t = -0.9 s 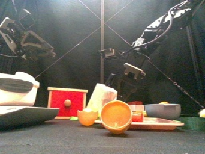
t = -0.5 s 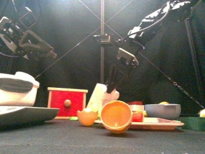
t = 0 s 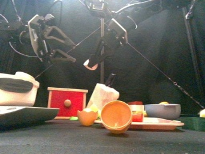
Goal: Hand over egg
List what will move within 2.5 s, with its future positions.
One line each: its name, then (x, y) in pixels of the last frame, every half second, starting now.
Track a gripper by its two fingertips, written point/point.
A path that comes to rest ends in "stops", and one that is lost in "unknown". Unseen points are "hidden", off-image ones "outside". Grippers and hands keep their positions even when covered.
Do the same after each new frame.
left gripper: (76, 47)/(76, 61) (91, 47)/(89, 68) (91, 47)/(90, 72) (93, 47)/(91, 74) (92, 50)/(92, 73) (92, 53)/(90, 71)
right gripper: (89, 67)/(92, 64) (87, 63)/(90, 61) (87, 63)/(90, 61) (88, 65)/(92, 63) (88, 67)/(92, 65) (88, 68)/(92, 66)

